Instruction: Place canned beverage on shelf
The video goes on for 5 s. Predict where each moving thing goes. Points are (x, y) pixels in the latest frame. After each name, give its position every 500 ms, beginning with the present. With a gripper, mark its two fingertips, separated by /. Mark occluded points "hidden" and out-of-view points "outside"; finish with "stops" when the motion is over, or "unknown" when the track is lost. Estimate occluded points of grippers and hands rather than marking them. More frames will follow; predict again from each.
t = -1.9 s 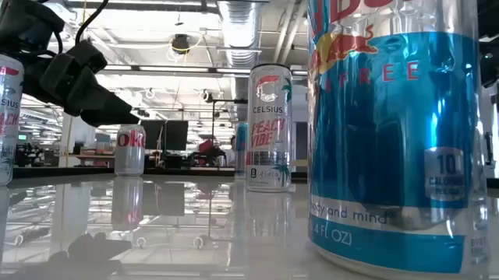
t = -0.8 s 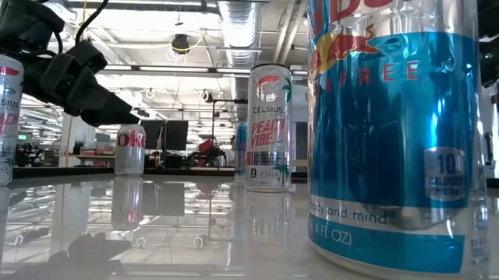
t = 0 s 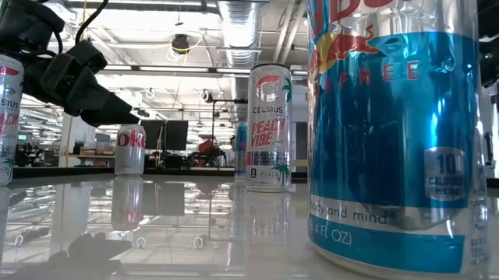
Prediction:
blue and silver Red Bull can: (245, 150) (245, 150) (245, 150) (245, 150) (245, 150) (245, 150) (245, 150) (245, 150) (245, 150) (245, 150) (243, 130)
robot's left gripper: (138, 121)/(130, 111) (138, 121)/(130, 111) (138, 121)/(130, 111) (140, 115)/(137, 92) (148, 76)/(140, 52) (149, 53)/(147, 33) (160, 51)/(161, 39) (209, 80)/(214, 76) (248, 105)/(255, 103) (247, 118)/(255, 118) (247, 128)/(255, 128)
robot's right gripper: (390, 102)/(389, 108) (390, 102)/(389, 108) (390, 103)/(389, 108) (391, 105)/(389, 108) (381, 75)/(379, 82) (384, 3)/(381, 15) (342, 1)/(342, 10) outside outside outside/(346, 1) outside/(345, 1)

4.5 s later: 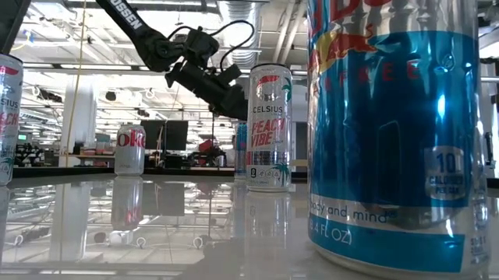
blue and silver Red Bull can: (245, 150) (243, 130) (241, 110) (251, 79) (279, 100) (297, 115) (299, 119) (302, 102) (291, 77) (296, 72) (301, 67)
robot's left gripper: (247, 118)/(255, 118) (247, 128)/(255, 128) (245, 120)/(250, 119) (248, 51)/(254, 50) (288, 76)/(291, 73) (297, 98)/(300, 97) (300, 99)/(302, 98) (302, 79)/(304, 76) (292, 57)/(294, 52) (301, 51)/(303, 46) (312, 38)/(312, 32)
robot's right gripper: outside/(346, 1) outside/(345, 1) outside/(345, 1) outside/(341, 9) outside/(337, 15) outside/(339, 15) (337, 27)/(339, 38) (326, 82)/(329, 86) (320, 89)/(321, 94) (316, 84)/(315, 88) (309, 69)/(305, 74)

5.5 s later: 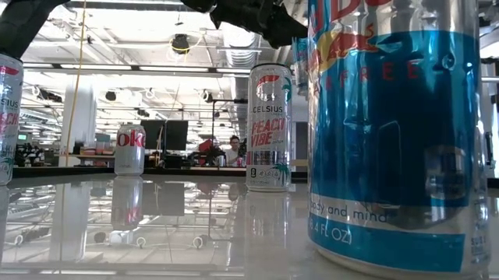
blue and silver Red Bull can: (305, 66) (302, 90) (293, 116) (288, 132) stops
robot's left gripper: (310, 39)/(311, 32) (280, 31)/(283, 19) (238, 15)/outside outside outside outside (224, 4)/outside outside outside outside outside
robot's right gripper: (306, 69)/(304, 73) (307, 86)/(309, 91) (287, 121)/(289, 124) (282, 140)/(283, 142) (282, 141)/(285, 143) (286, 150)/(290, 151) (306, 119)/(308, 123) (327, 20)/(313, 43) outside outside outside

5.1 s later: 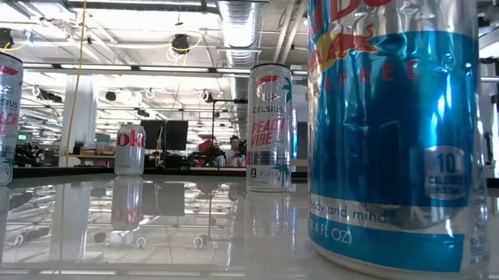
blue and silver Red Bull can: (396, 128) (396, 127) (399, 117) (406, 74) (388, 37) (339, 76) (309, 105) (300, 120) (298, 126) stops
robot's right gripper: outside outside outside/(361, 17) outside outside/(389, 3) (342, 49)/(336, 59) (311, 80)/(305, 86) (302, 98)/(294, 104) (302, 100)/(293, 105) stops

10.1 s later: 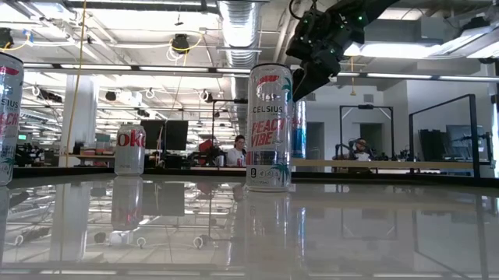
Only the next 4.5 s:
robot's left gripper: outside outside outside outside outside (193, 1)/outside stops
robot's right gripper: (292, 99)/(284, 103) (298, 101)/(289, 106) (302, 74)/(295, 82) (305, 90)/(303, 98) (303, 91)/(304, 99) (303, 99)/(303, 106) (302, 101)/(300, 107) (318, 103)/(316, 109) (302, 116)/(302, 116) (295, 116)/(295, 116)

